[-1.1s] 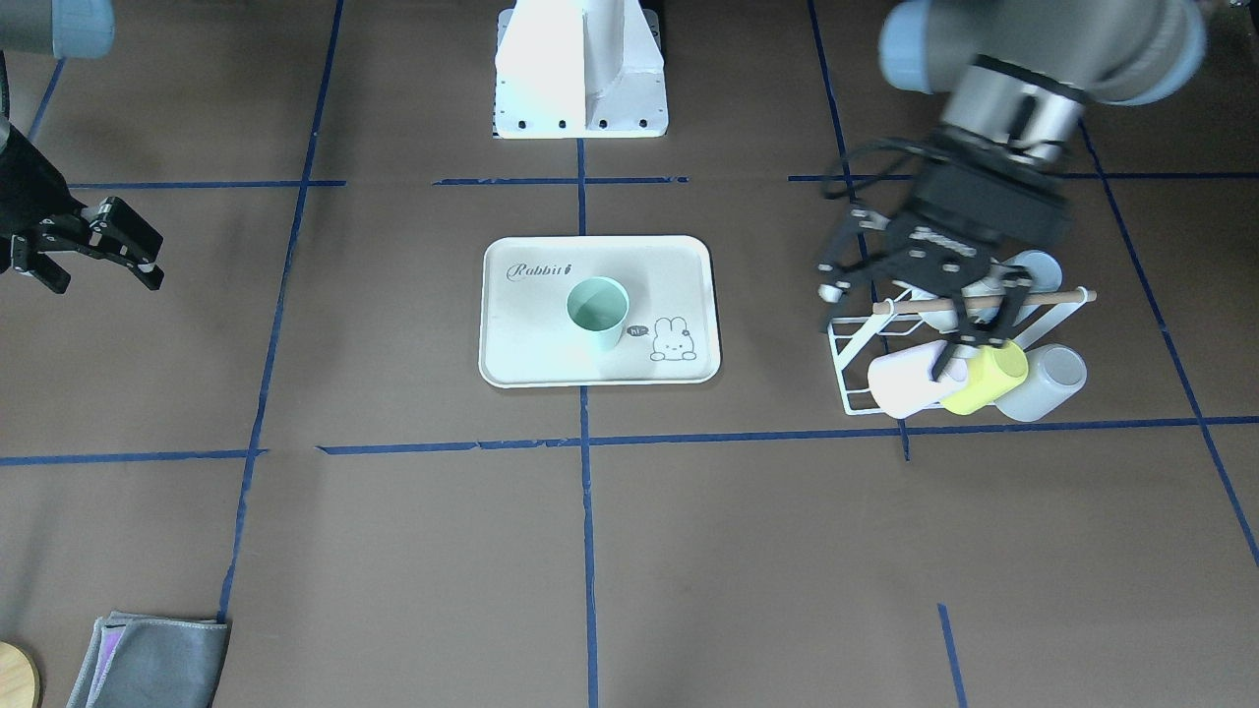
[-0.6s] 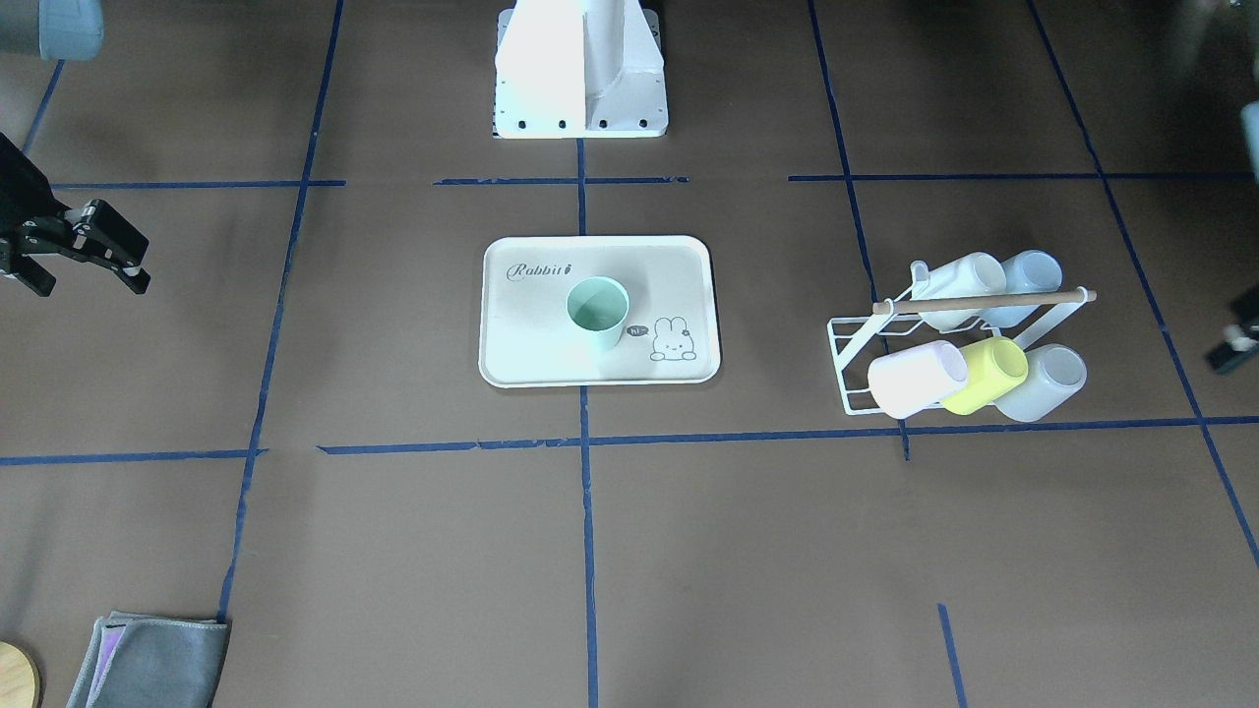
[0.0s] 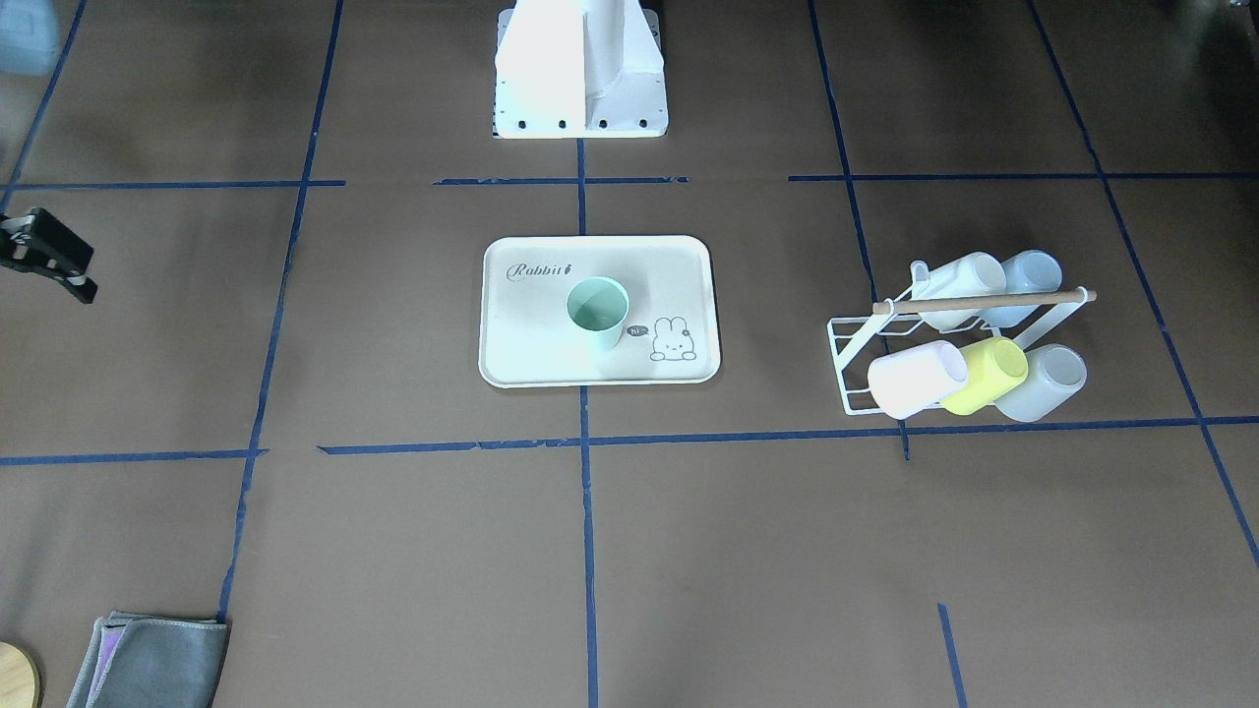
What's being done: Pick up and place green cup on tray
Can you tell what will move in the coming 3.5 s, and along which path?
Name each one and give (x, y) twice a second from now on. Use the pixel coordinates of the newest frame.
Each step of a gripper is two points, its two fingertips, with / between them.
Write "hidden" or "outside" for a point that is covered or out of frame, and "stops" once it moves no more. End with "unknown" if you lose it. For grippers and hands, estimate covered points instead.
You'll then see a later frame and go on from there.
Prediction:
robot's right gripper: (89, 296)/outside outside outside outside outside stops

